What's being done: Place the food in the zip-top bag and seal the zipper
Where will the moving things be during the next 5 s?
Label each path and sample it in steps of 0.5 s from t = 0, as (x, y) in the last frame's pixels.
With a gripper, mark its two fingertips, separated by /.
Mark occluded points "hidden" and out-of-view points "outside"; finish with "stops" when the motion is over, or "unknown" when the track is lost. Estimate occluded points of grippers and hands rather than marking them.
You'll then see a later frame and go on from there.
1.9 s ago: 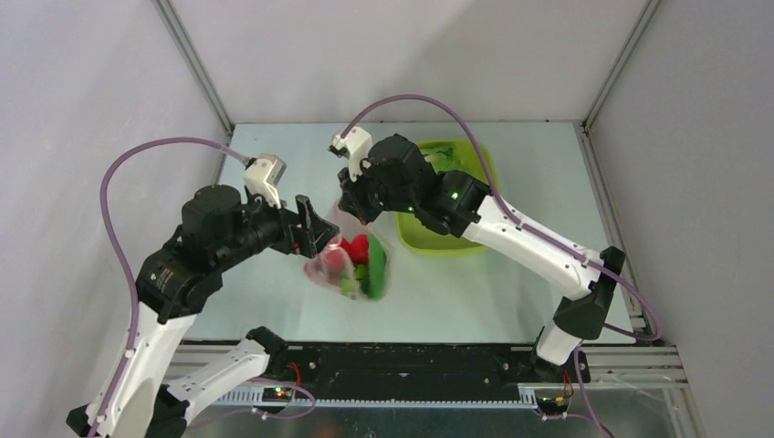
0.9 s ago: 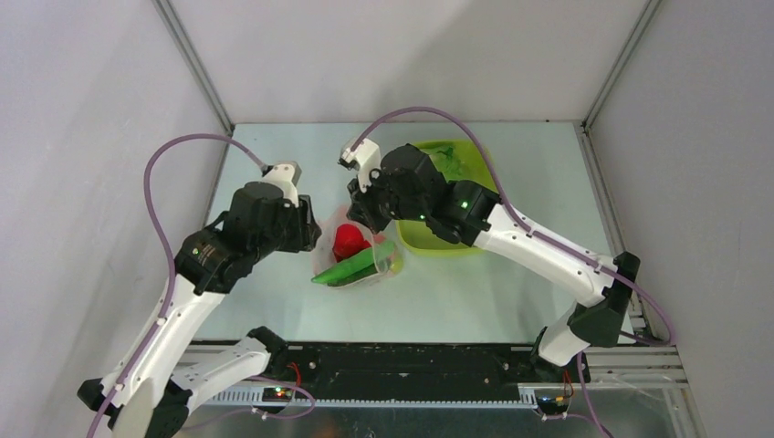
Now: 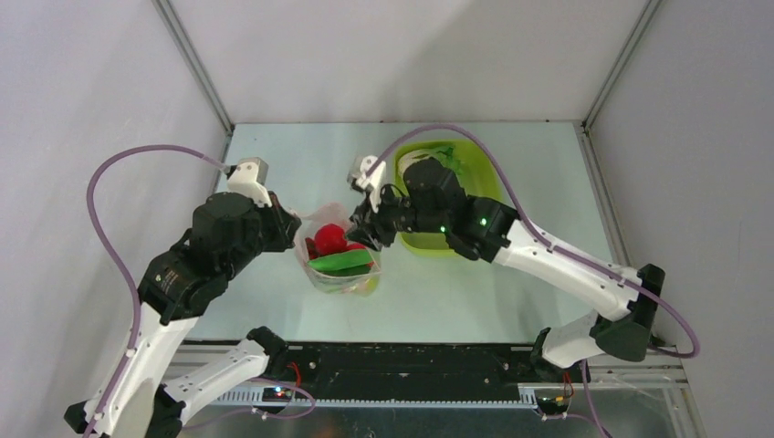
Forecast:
green cucumber: (341, 261) (340, 263) (342, 267) (342, 264) (342, 260) (342, 251) (339, 249) (335, 244) (337, 242) stops
left gripper: (301, 220)/(298, 226) (304, 220)/(300, 226) (307, 223)/(303, 227) (306, 223)/(302, 227) (305, 223)/(301, 227) (304, 222)/(300, 227) (304, 218)/(300, 224) (302, 213)/(299, 218) (303, 210)/(301, 216) (306, 206)/(304, 212) (309, 204)/(307, 210)
right gripper: (347, 233)/(359, 241) (336, 232)/(341, 254) (323, 247)/(334, 264) (318, 247)/(326, 262) (314, 246)/(320, 258) (318, 239)/(327, 249) (315, 243)/(333, 257) (350, 230)/(378, 248) (413, 171)/(429, 189) (417, 163)/(442, 181) (417, 174)/(442, 186)

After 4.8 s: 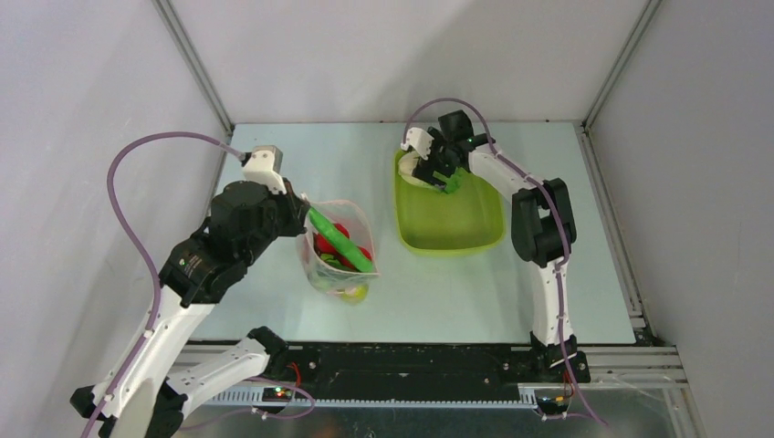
head of lettuce: (431, 168) (432, 168) (403, 163) (378, 168) (362, 186) (362, 199) (356, 221) (356, 241) (346, 241) stops
yellow lemon: (353, 292) (353, 293) (351, 291) (350, 290) (350, 290) (351, 289) (350, 288) (344, 291) (329, 289) stops
left gripper: (310, 203)/(307, 209) (308, 204)/(306, 211) (311, 202)/(309, 208) (313, 202)/(311, 208) (317, 200)/(314, 206) (318, 197)/(316, 203) (325, 195)/(322, 201) (333, 196)/(330, 202) (338, 194)/(335, 200) (334, 194)/(331, 200) (330, 195)/(327, 201)
right gripper: (415, 174)/(443, 188) (423, 173)/(440, 184) (408, 169)/(421, 177) (390, 174)/(398, 183) (370, 191)/(378, 203) (369, 204)/(375, 217) (363, 225)/(372, 238) (364, 245)/(376, 260) (338, 252)/(359, 300) (344, 245)/(368, 300) (374, 213)/(385, 268)

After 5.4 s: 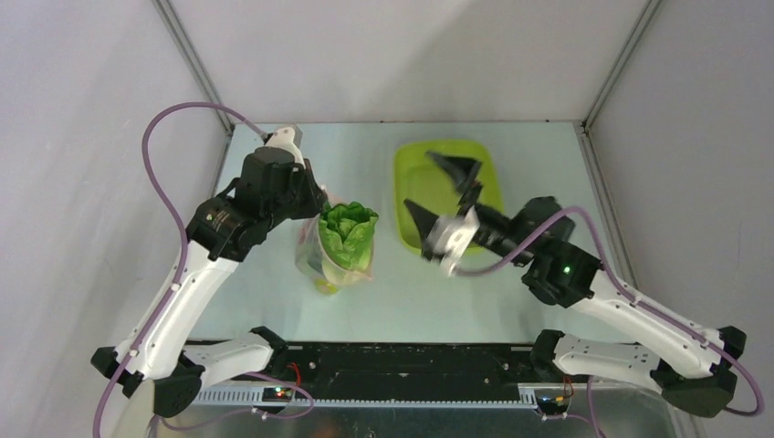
clear zip-top bag: (334, 246) (335, 246) (335, 246) (337, 246) (337, 246) (337, 246) (342, 244) (353, 241) stops
yellow lemon: (327, 284) (327, 284) (327, 284) (327, 284) (327, 284) (328, 284) (342, 282) (372, 275) (378, 273) (380, 270) (382, 267)
left gripper: (328, 196)/(324, 202) (329, 197)/(325, 203) (330, 199)/(327, 205) (331, 200)/(328, 206) (331, 200)/(328, 206) (331, 200)/(327, 206) (325, 200)/(322, 206) (317, 202)/(312, 209) (335, 200)/(321, 221) (364, 213)/(336, 233) (361, 235)/(347, 247)
right gripper: (427, 152)/(405, 201) (453, 176)/(428, 191) (379, 240)/(399, 254) (380, 240)/(395, 256) (375, 244)/(386, 260) (379, 245)/(385, 258) (386, 238)/(390, 247) (385, 221)/(390, 230) (380, 219)/(385, 227) (381, 218)/(386, 227) (385, 216)/(390, 224)

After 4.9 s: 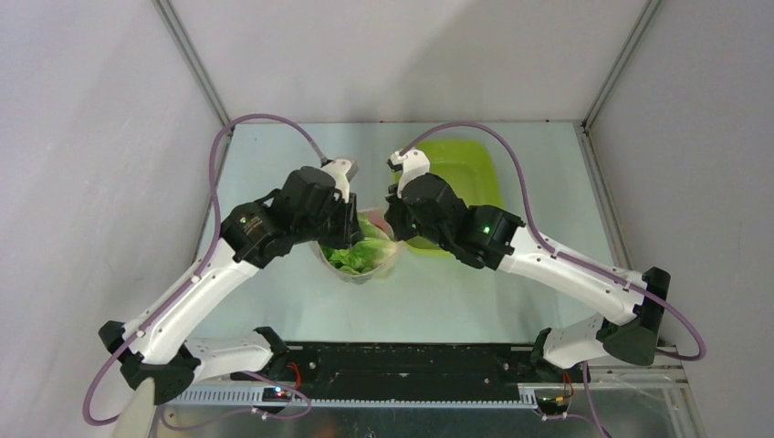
yellow lemon: (382, 267) (382, 266) (387, 265) (391, 264) (393, 264) (388, 270) (387, 272) (384, 272) (379, 271) (369, 273) (355, 275)
left gripper: (364, 235)/(348, 247) (353, 235)/(341, 246) (352, 224)/(343, 243) (327, 224)/(322, 243) (323, 230)/(321, 237) (326, 223)/(323, 230) (328, 223)/(326, 230) (329, 223)/(326, 230) (328, 218)/(325, 225) (327, 215)/(323, 222) (323, 213)/(319, 221)
right gripper: (386, 215)/(391, 224) (383, 218)/(388, 225) (385, 214)/(390, 221) (386, 214)/(391, 221) (386, 213)/(391, 220) (368, 211)/(389, 240) (346, 225)/(368, 246) (341, 233)/(357, 253) (344, 233)/(360, 254) (361, 243)/(383, 263) (386, 260)/(415, 278)

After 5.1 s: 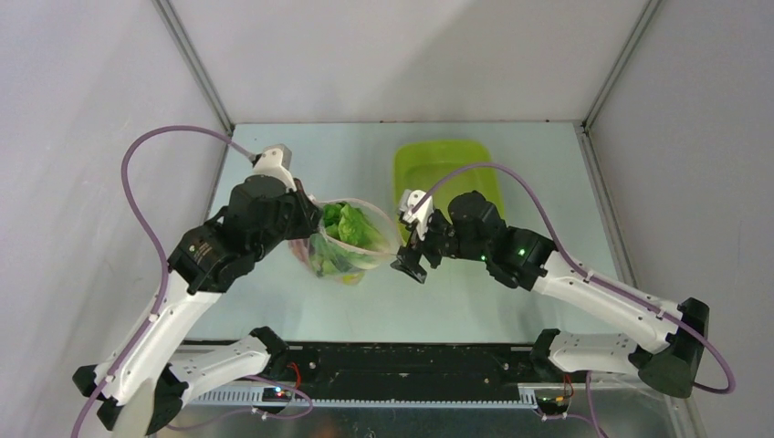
clear zip-top bag: (345, 241) (342, 241) (360, 245) (389, 251) (417, 255) (434, 256) (435, 256) (437, 256) stops
head of lettuce: (354, 233) (353, 232) (368, 235) (397, 239) (423, 241) (437, 241) (437, 241) (440, 241) stops
green cucumber: (334, 253) (334, 253) (350, 256) (381, 261) (408, 264) (423, 265) (424, 265) (426, 265) stops
yellow lemon: (352, 276) (354, 277) (383, 283) (414, 291) (446, 294) (469, 293) stops
left gripper: (322, 213)/(318, 220) (322, 214)/(318, 221) (332, 217)/(326, 231) (352, 223)/(357, 246) (362, 226)/(379, 254) (365, 223)/(383, 254) (379, 218)/(391, 247) (392, 220)/(396, 242) (395, 221)/(398, 237) (402, 221)/(404, 233) (403, 221)/(405, 234)
right gripper: (392, 264)/(422, 282) (387, 248)/(405, 257) (399, 238)/(406, 244) (428, 237)/(432, 242) (456, 233)/(460, 238) (470, 225)/(474, 230) (471, 226)/(475, 231) (474, 227)/(477, 232) stops

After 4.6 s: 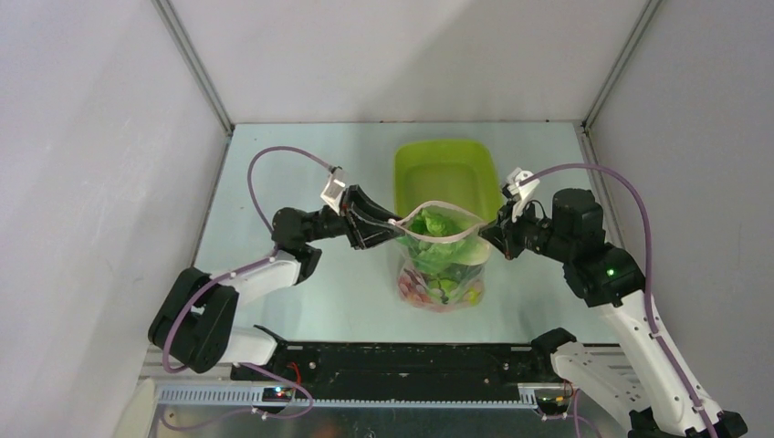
clear zip-top bag: (440, 256) (441, 258) (441, 259) (434, 262) (427, 259) (426, 260) (426, 265) stops
head of lettuce: (445, 241) (445, 242) (446, 243) (442, 247) (438, 248) (439, 249) (439, 253) stops
red pepper: (414, 279) (415, 281) (414, 280) (405, 281) (396, 269) stops
yellow lemon: (473, 294) (474, 296) (473, 296) (462, 295) (442, 295) (440, 295) (440, 295) (440, 295) (439, 296) stops
left gripper: (404, 220)/(405, 232) (403, 221)/(405, 235) (403, 226)/(404, 232) (400, 232)/(402, 238) (407, 233)/(407, 240) (410, 238)/(410, 243) (411, 240)/(411, 244) (411, 238)/(411, 244) (412, 234)/(412, 244) stops
right gripper: (478, 231)/(481, 236) (478, 231)/(481, 236) (480, 232)/(484, 237) (481, 238)/(485, 243) (493, 215)/(471, 249) (436, 200)/(435, 248) (408, 205)/(412, 245) (415, 233)/(415, 241) (418, 235)/(416, 241) (420, 235)/(418, 242) (418, 226)/(417, 242)

